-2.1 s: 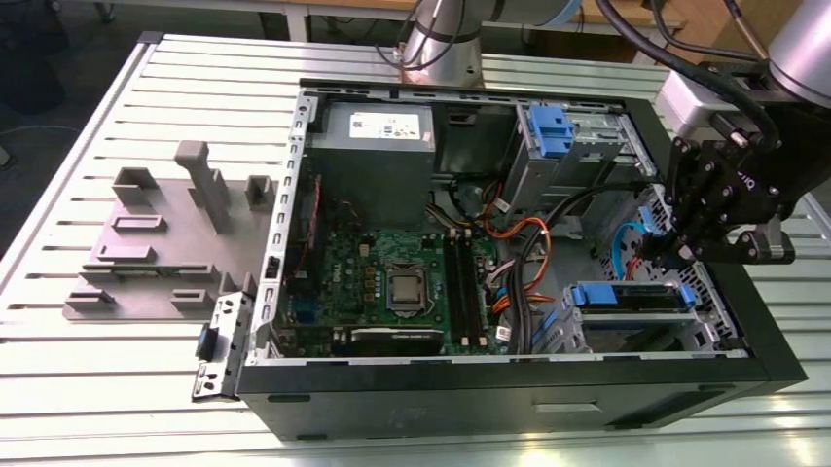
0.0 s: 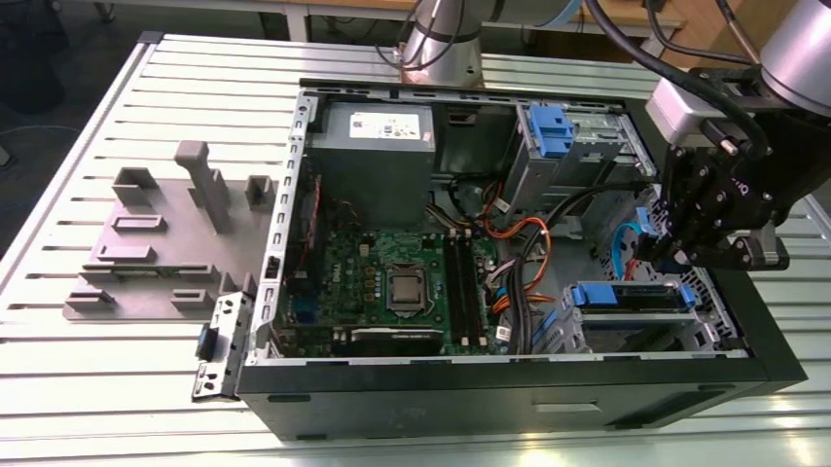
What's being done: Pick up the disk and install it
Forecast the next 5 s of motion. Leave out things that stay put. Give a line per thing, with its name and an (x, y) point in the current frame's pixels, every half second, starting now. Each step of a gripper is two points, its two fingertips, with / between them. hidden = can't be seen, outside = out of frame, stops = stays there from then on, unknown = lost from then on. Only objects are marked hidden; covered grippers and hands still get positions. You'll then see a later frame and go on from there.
gripper: (662, 260)/(666, 266) (662, 260)/(665, 266) (662, 261)/(665, 267) (658, 261)/(661, 267) (659, 263)/(662, 269) (659, 264)/(662, 270) (658, 265)/(660, 271) (658, 268)/(661, 274) (657, 270)/(660, 277) stops

